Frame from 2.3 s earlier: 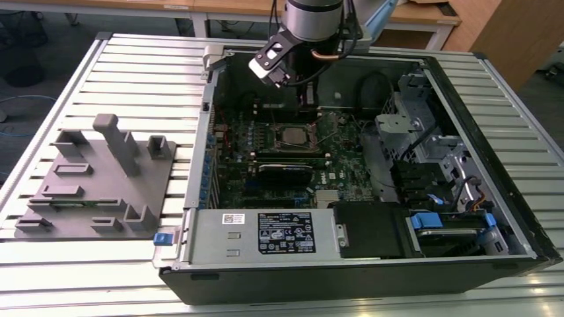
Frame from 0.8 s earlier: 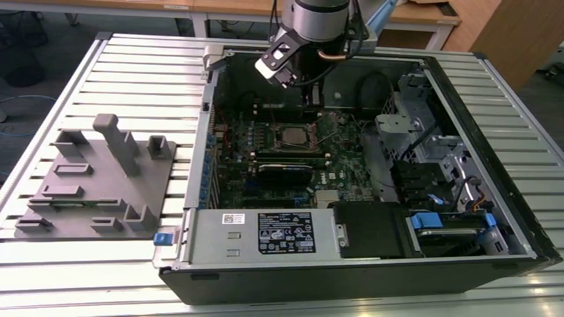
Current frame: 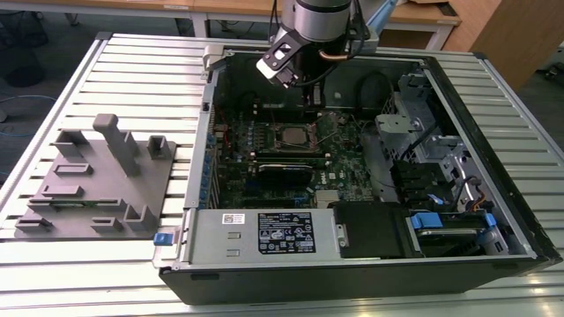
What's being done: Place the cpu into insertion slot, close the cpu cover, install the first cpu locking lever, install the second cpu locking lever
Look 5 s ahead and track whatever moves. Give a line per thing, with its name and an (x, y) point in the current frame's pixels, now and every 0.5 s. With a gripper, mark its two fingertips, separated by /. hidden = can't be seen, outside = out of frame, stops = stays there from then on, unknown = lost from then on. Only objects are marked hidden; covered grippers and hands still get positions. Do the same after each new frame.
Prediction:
gripper: (308, 124)/(308, 123) (309, 124)/(309, 124) (310, 124)/(309, 124) (311, 124)/(311, 124) (314, 124)/(314, 124) (317, 124)/(317, 124) (321, 124)/(321, 123) (325, 124)/(325, 123) (329, 124)/(329, 123) (333, 124)/(333, 123) (337, 124)/(337, 123)

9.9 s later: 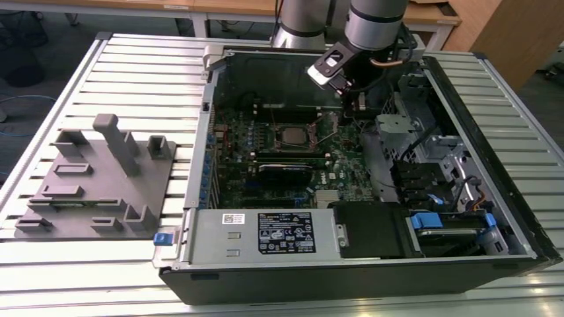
metal cpu locking lever: (328, 136) (326, 134) (325, 133) (321, 131) (313, 128) (309, 128) (309, 131) (310, 134) stops
gripper: (344, 128)/(344, 128) (341, 128)/(341, 128) (338, 128)/(338, 128) (334, 128)/(334, 128) (329, 128)/(329, 128) (322, 128)/(322, 127) (316, 128)/(316, 127) (316, 128)/(316, 127) (314, 128)/(314, 128) (310, 128)/(310, 128) (307, 129)/(307, 128)

